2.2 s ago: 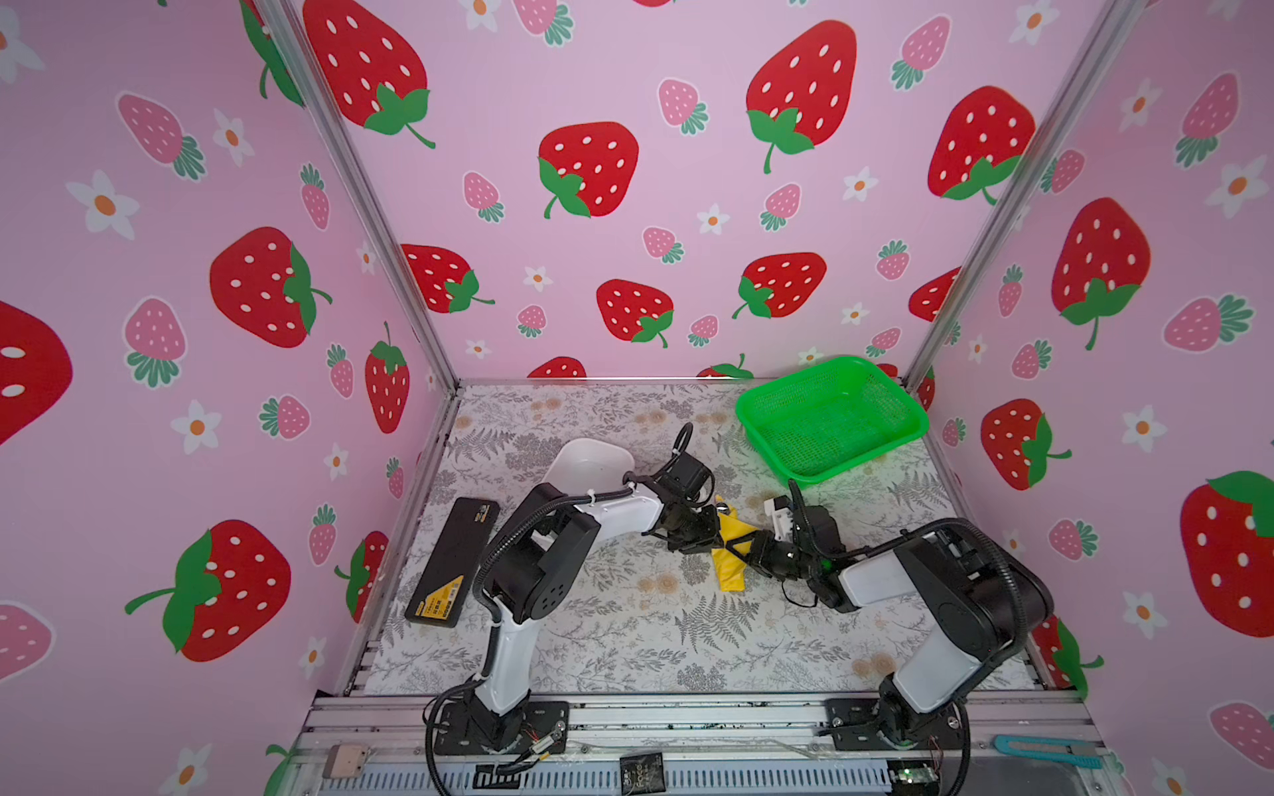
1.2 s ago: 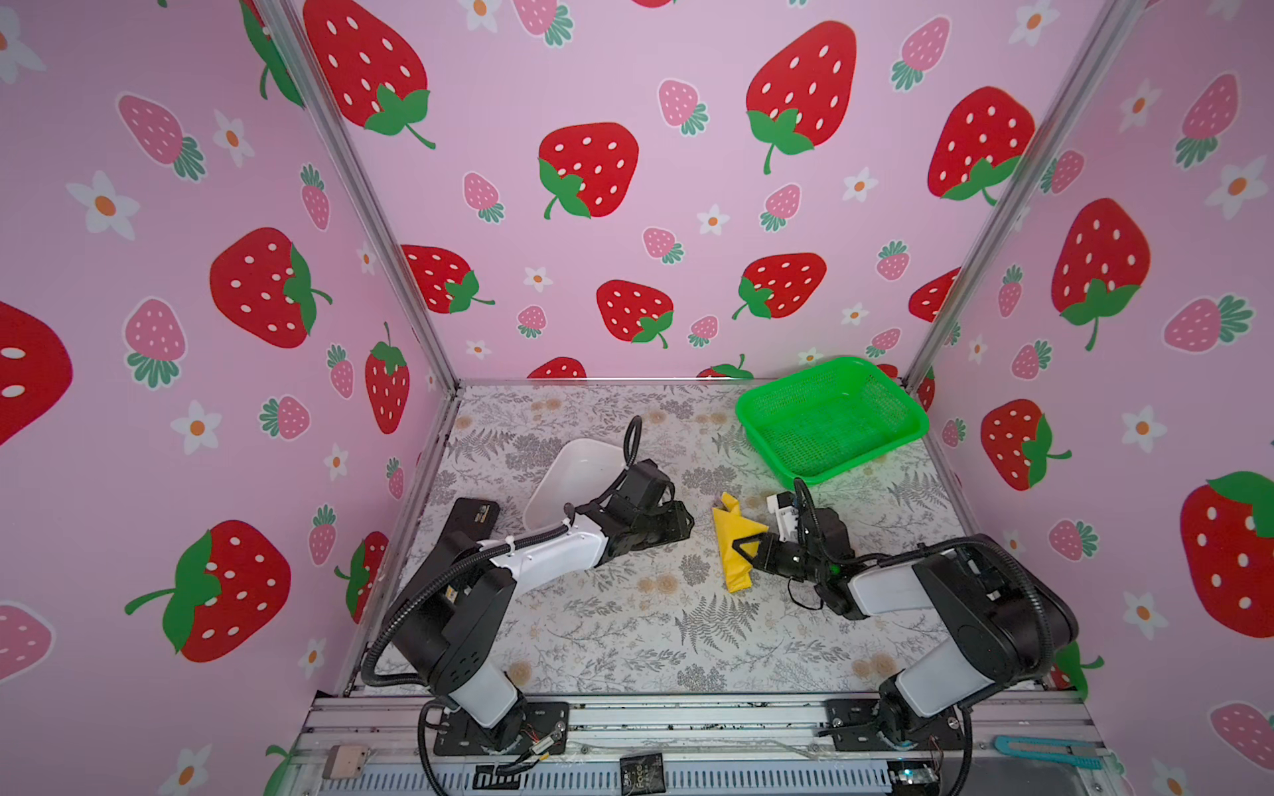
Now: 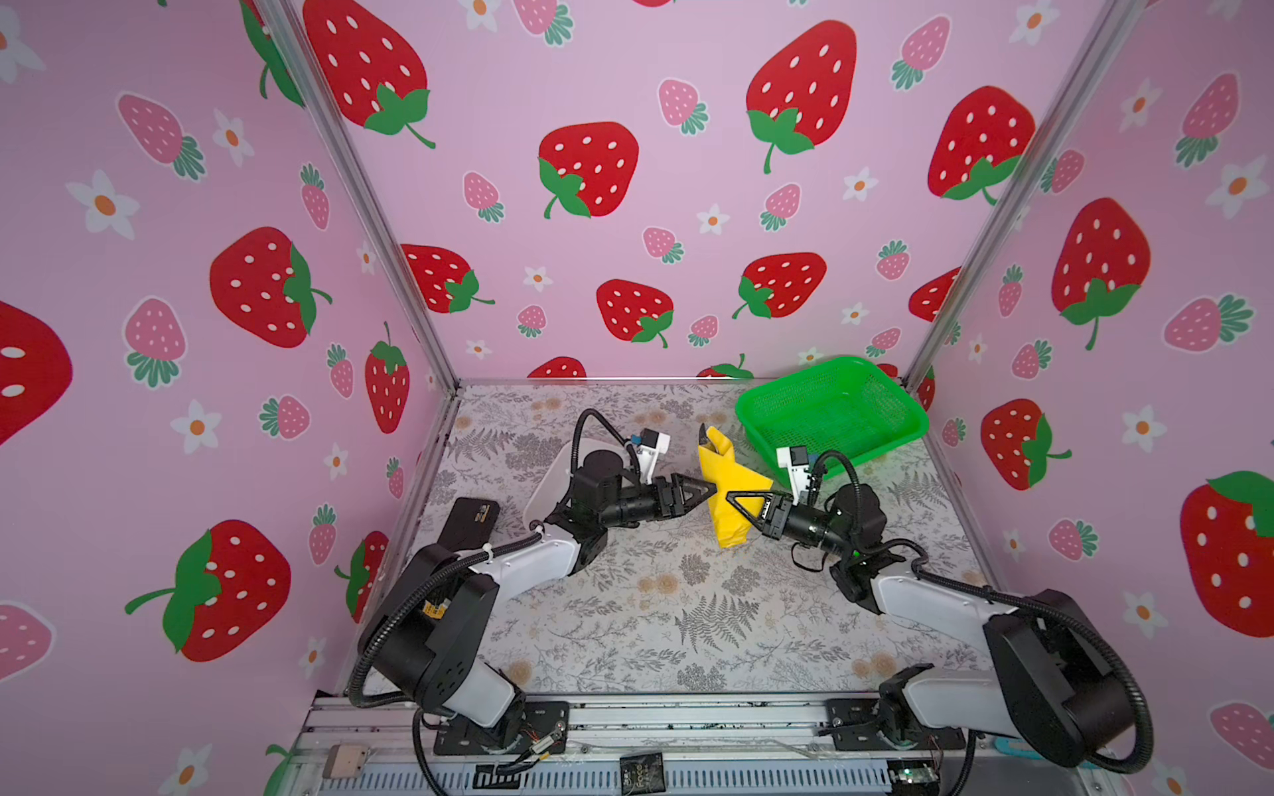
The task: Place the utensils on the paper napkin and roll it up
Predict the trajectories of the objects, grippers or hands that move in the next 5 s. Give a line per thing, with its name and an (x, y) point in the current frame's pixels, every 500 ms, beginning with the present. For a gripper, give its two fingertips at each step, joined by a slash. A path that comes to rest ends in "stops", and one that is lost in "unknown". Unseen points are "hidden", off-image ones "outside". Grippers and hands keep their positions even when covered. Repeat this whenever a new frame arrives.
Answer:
yellow napkin roll with utensils: (727, 486) (727, 478) (727, 474) (727, 474) (727, 472) (724, 470) (720, 467) (716, 466) stops
robot's left gripper: (698, 491)/(711, 490) (711, 485)/(719, 483) (721, 476)/(724, 475) (723, 473)/(724, 472) (723, 470)/(723, 470) (723, 469)/(723, 468) (714, 461)/(714, 461) stops
robot's right gripper: (730, 499)/(730, 498) (731, 492)/(731, 492) (732, 489)/(731, 488) (732, 488)/(732, 488) (733, 486)/(733, 486) (738, 484)/(738, 483) (768, 477)/(776, 477) (744, 475)/(747, 472) (725, 478)/(732, 476) (722, 489)/(731, 486) (721, 494)/(727, 491)

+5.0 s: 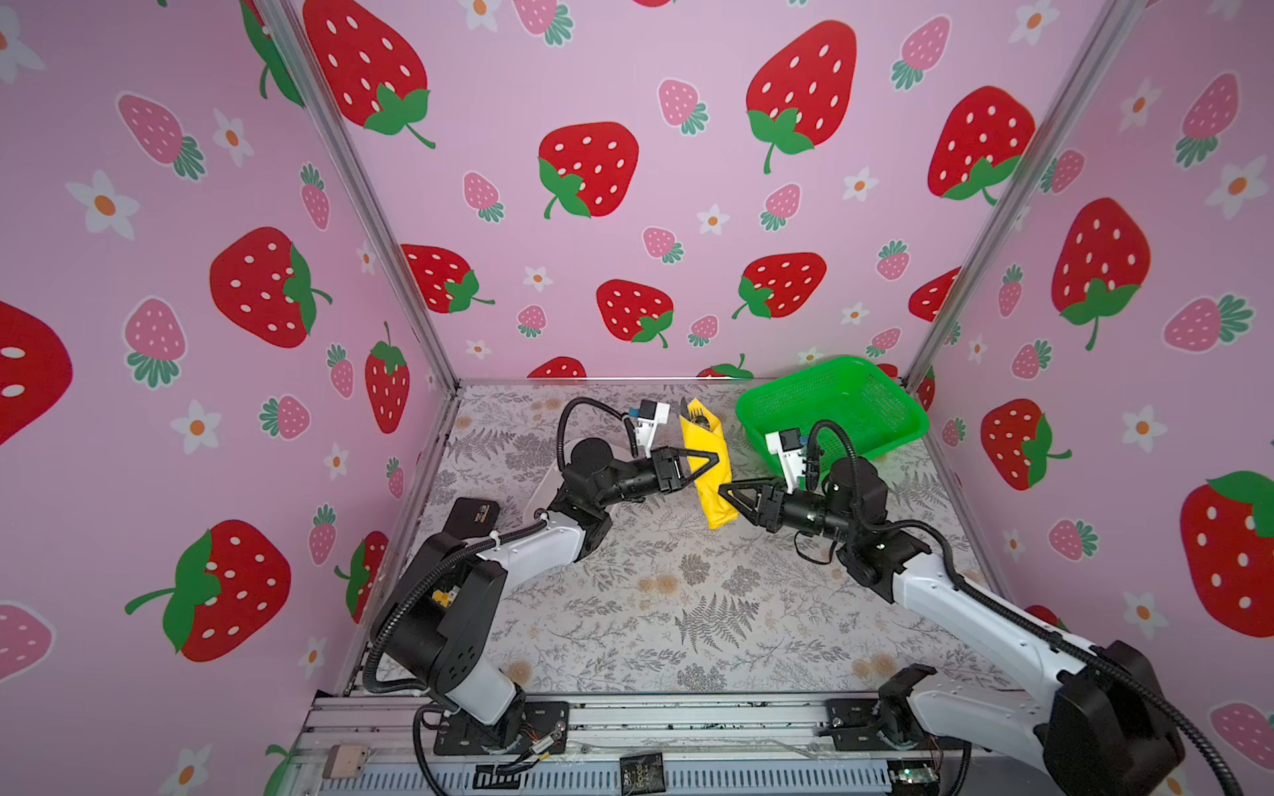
robot's right gripper: (721, 494)/(727, 491) (717, 499)/(719, 495) (715, 501)/(715, 497) (717, 503)/(716, 501) (717, 502)/(717, 502) (718, 501)/(718, 500) (718, 504)/(718, 503) (725, 511)/(725, 506) (732, 523)/(733, 520) (742, 518)/(745, 515) (740, 503)/(741, 503)

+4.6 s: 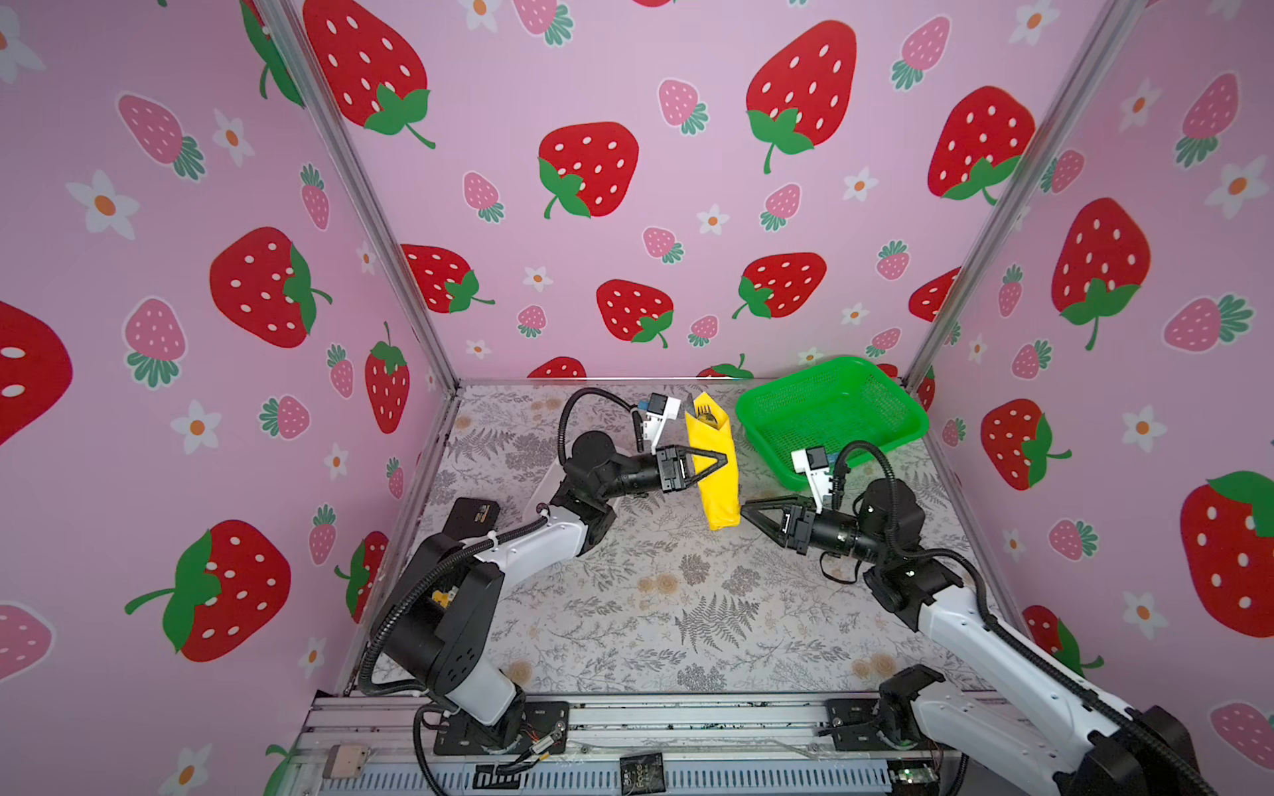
robot's right gripper: (745, 515)/(747, 512) (740, 504)/(741, 504) (751, 507)/(754, 505) (730, 518)/(735, 506) (723, 526)/(726, 520) (732, 527)/(740, 516) (720, 495)/(725, 488) (715, 494)/(715, 490) stops

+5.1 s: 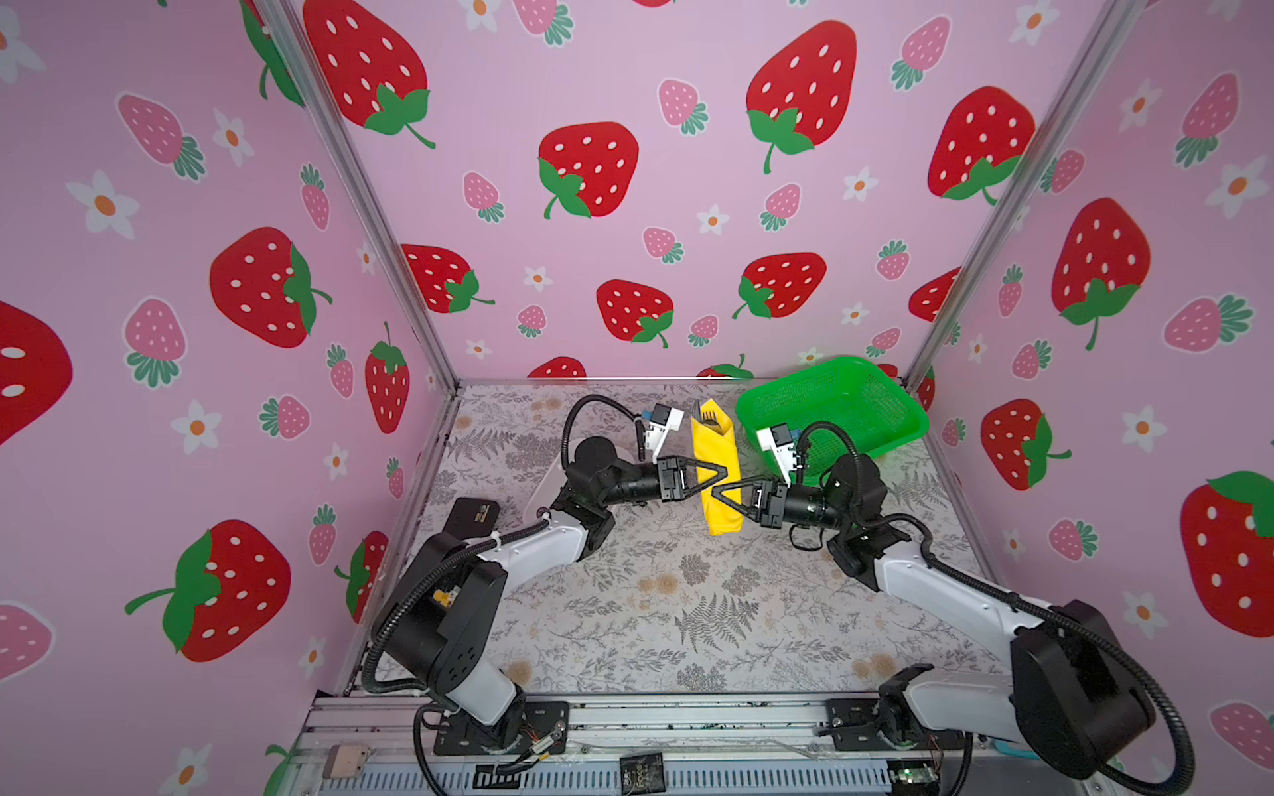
yellow napkin roll with utensils: (717, 466) (717, 466) (715, 467) (709, 466) (709, 467) (709, 468) (709, 469) (709, 470) (711, 470) (711, 481) (713, 492)
green plastic basket: (830, 420) (830, 420) (830, 420) (830, 420) (830, 420) (830, 420) (832, 420) (785, 435) (727, 477) (696, 497) (690, 498)
robot's right gripper: (716, 497)/(716, 497) (716, 497)/(716, 497) (722, 496)/(724, 492) (779, 471)/(798, 480) (818, 480)/(837, 499) (836, 474)/(853, 498) (821, 462)/(839, 483) (784, 488)/(807, 498) (758, 527)/(781, 528) (747, 522)/(766, 522) (753, 526)/(775, 528)

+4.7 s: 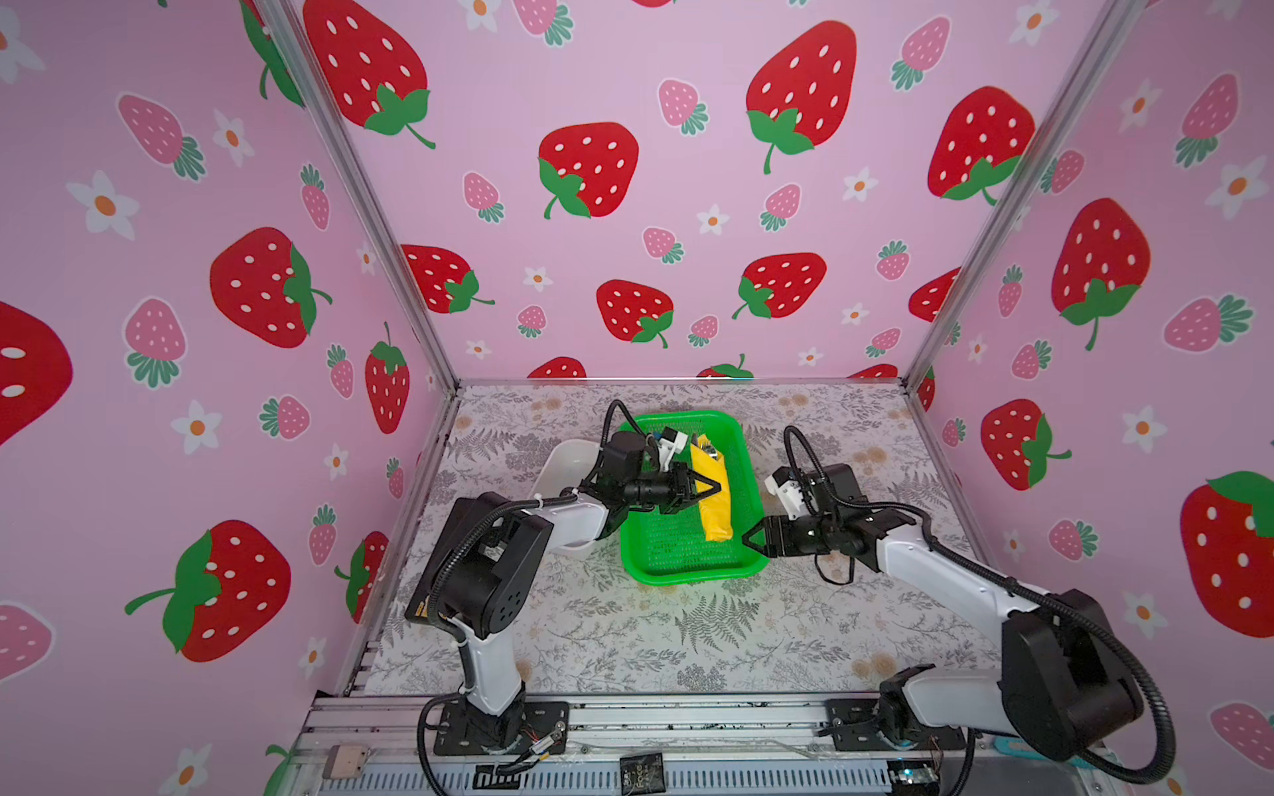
robot's left gripper: (716, 487)/(717, 486) (720, 489)/(721, 488) (724, 497)/(725, 496) (724, 501)/(726, 500) (724, 505)/(726, 504) (722, 505)/(727, 502) (715, 504)/(732, 498) (696, 501)/(733, 492) stops
robot's right gripper: (742, 538)/(760, 538) (765, 511)/(790, 514) stops

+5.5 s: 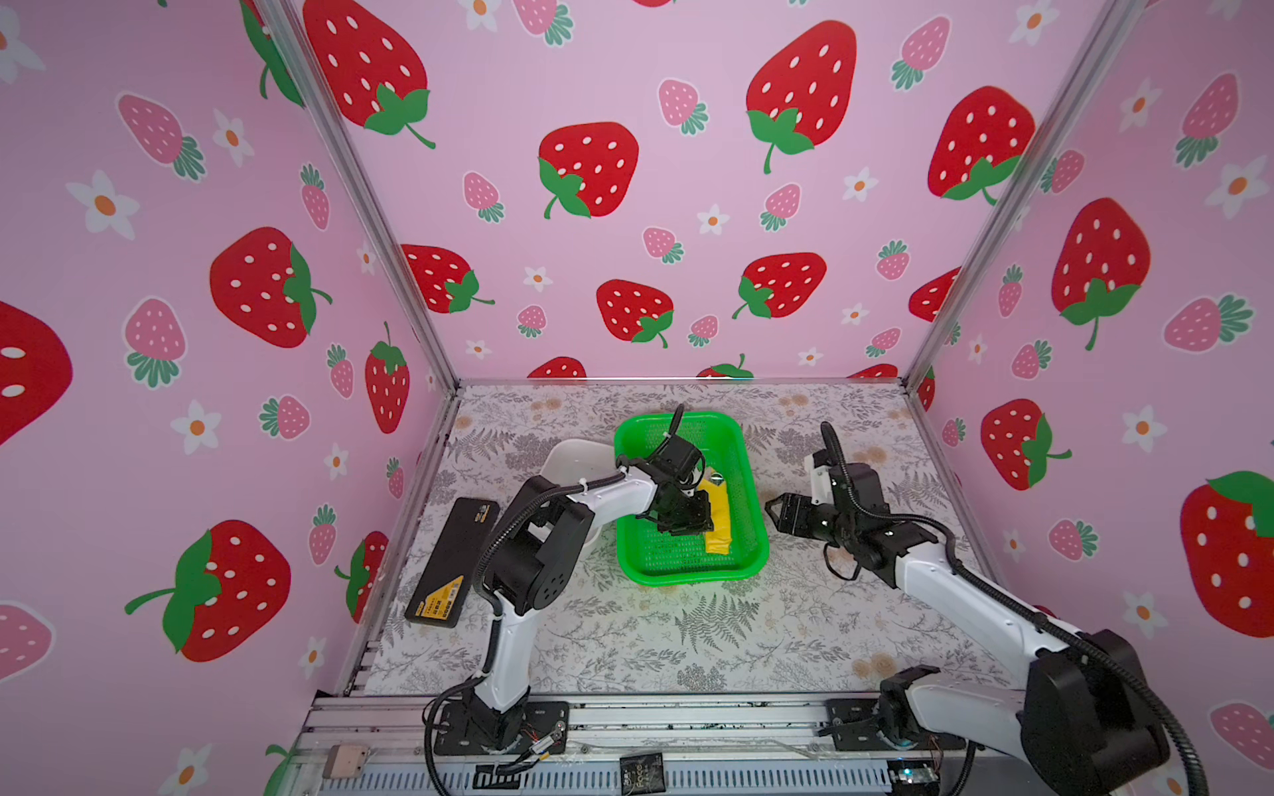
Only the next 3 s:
robot's left gripper: (702, 524)/(714, 522) (706, 525)/(714, 524) (701, 516)/(718, 514) (619, 462)/(662, 464) (472, 490)/(520, 471) (499, 498)/(546, 491) (501, 494)/(547, 487)
robot's right gripper: (767, 504)/(791, 510) (768, 503)/(792, 510) (787, 484)/(817, 493) (866, 473)/(908, 490) (866, 484)/(910, 496) (834, 493)/(882, 494) (840, 477)/(890, 482)

